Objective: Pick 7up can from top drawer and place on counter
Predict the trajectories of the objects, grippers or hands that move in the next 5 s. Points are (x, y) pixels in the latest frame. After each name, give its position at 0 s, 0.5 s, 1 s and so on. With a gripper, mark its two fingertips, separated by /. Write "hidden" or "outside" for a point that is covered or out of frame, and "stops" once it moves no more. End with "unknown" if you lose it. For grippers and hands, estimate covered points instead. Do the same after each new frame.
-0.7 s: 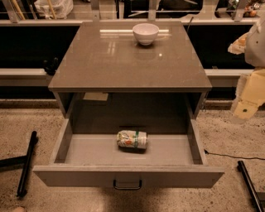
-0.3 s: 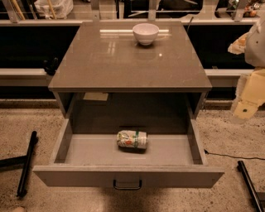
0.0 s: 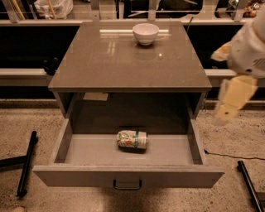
robot gripper with yellow fingers: (219, 123)/(212, 57) (181, 135)/(174, 77) (167, 144)/(160, 90) (163, 151)/(157, 101) (158, 156)/(155, 109) (149, 149)/(150, 105) (146, 148)/(147, 104) (143, 149)/(144, 105) (137, 152)/(137, 106) (135, 152)/(134, 112) (133, 148)/(133, 121)

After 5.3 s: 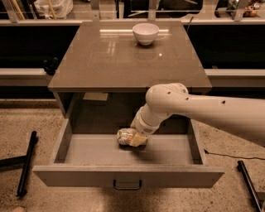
7up can: (132, 137) (141, 131) (153, 123) (157, 115) (166, 91) (168, 74) (164, 60) (161, 56) (157, 54) (154, 53) (151, 56)
robot gripper with yellow fingers: (132, 145)/(132, 126) (142, 139)/(140, 119) (154, 132)/(152, 110) (159, 125)/(157, 103) (169, 101)/(167, 78) (169, 84)/(169, 61) (165, 70)/(166, 48) (160, 65)/(161, 45) (157, 62)/(159, 43) (155, 62)/(158, 39) (154, 69)/(161, 31)

